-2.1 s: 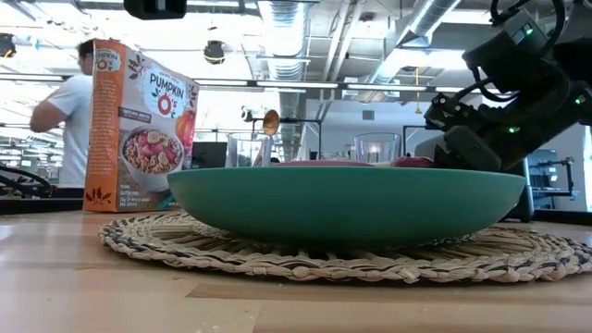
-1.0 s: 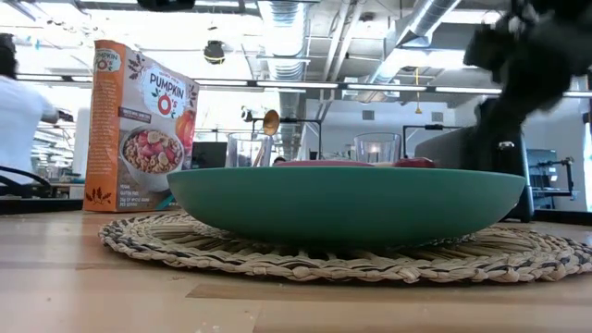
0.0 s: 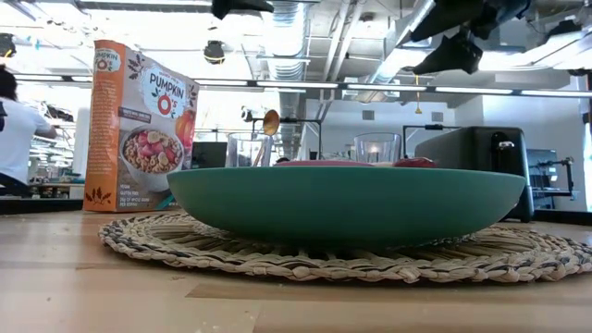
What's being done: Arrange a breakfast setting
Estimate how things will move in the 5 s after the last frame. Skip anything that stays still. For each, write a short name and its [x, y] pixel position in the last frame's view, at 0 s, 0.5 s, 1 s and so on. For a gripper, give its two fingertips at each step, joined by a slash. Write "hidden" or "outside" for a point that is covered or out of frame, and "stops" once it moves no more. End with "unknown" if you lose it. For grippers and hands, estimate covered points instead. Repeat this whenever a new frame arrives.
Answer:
gold spoon: [260, 153] [260, 153] [260, 153] [260, 153] [260, 153] [260, 152] [261, 150] [261, 142] [260, 127] [259, 83] hidden
robot's left gripper: [274, 14]/outside [271, 66]/[284, 46] [270, 112]/[276, 105] [274, 125]/[277, 120] [272, 138]/[274, 132] [271, 135]/[272, 133] [271, 134]/[272, 134] [272, 134]/[272, 133] [268, 110]/[268, 110] [259, 68]/[259, 68] [252, 4]/[252, 3]
robot's right gripper: [411, 46]/[415, 77] [417, 66]/[417, 87] [420, 76]/[421, 95] stops

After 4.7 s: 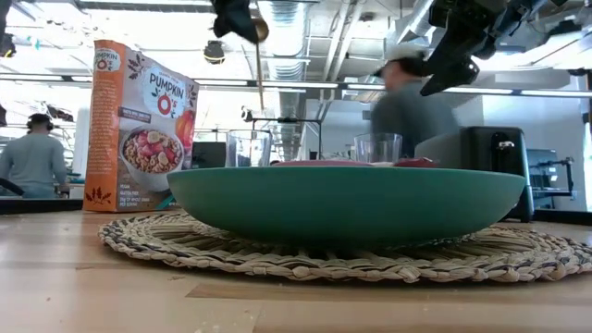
gold spoon: [259, 61] hidden [168, 57] [191, 117] [213, 166] [213, 176] [204, 169] [200, 177] [203, 185] [210, 186] hidden
green shallow bowl: [346, 205] [346, 205] [346, 205] [346, 205] [346, 205] [346, 205] [346, 205] [340, 205] [330, 204] [322, 204] [322, 204]
clear drinking glass: [248, 167] [248, 167] [248, 167] [248, 167] [250, 167] [254, 168] [255, 168] [255, 168] [258, 168] stops
pink bowl: [323, 182] [323, 182] [323, 182] [323, 182] [323, 182] [323, 182] [323, 182] [325, 182] [331, 182] [338, 182] [338, 182]
red apple: [413, 182] [413, 182] [413, 182] [413, 182] [413, 182] [413, 182] [413, 182] [416, 182] [421, 182] [426, 181] [426, 181]
robot's left gripper: [257, 47]/[257, 47] outside [206, 40]/[206, 38] [215, 105]/[215, 103] [231, 153]/[231, 152] [239, 165]/[239, 164] [230, 147]/[230, 145] [224, 168]/[224, 167] [242, 175]/[242, 174] [249, 176]/[249, 175] [246, 182]/[250, 175]

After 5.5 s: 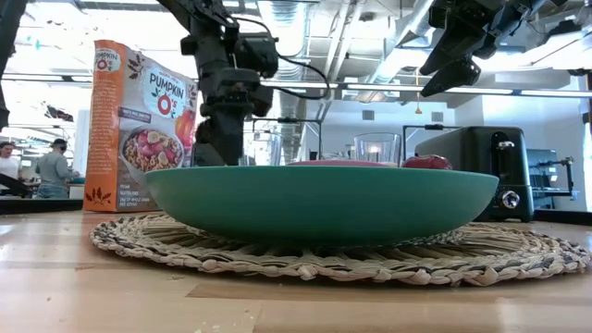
robot's left gripper: [233, 165]/[238, 157] [218, 144]/[231, 137] [206, 189]/[222, 188] [205, 209]/[221, 210] [210, 209]/[215, 209] [205, 209]/[219, 210] [196, 214]/[208, 216] [199, 218]/[210, 219] [199, 218]/[210, 219] [203, 218]/[207, 219] [208, 203]/[211, 203]

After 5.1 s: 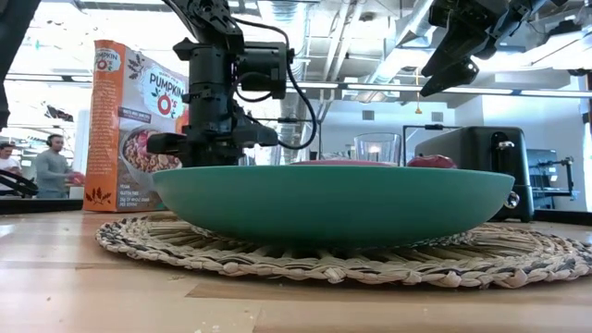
robot's left gripper: [208, 203]/[211, 203] [201, 211]/[205, 211] [200, 216]/[213, 216] [207, 215]/[208, 215] [213, 195]/[213, 195] [234, 183]/[235, 183] [238, 197]/[238, 197] [230, 211]/[231, 211] [218, 196]/[235, 191] [246, 64]/[253, 54] outside
robot's right gripper: [422, 79]/[422, 97] [422, 79]/[422, 97] [422, 79]/[422, 97] [421, 78]/[422, 96] [421, 78]/[421, 96] [421, 78]/[421, 96] [421, 78]/[421, 96] [421, 78]/[421, 96] [421, 78]/[422, 96] [405, 56]/[410, 81] outside

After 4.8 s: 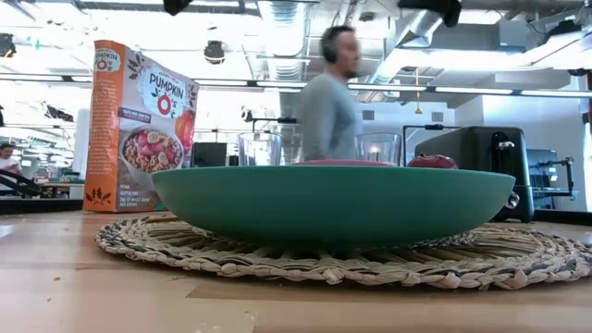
robot's left gripper: outside outside outside [144, 30]/[144, 30] [142, 46]/[142, 46] [145, 69]/[145, 69] [151, 76]/[151, 76] stops
robot's right gripper: outside/[397, 23] outside outside [470, 2]/[463, 18] [468, 50]/[462, 63] [464, 79]/[459, 91] [464, 85]/[459, 97] stops

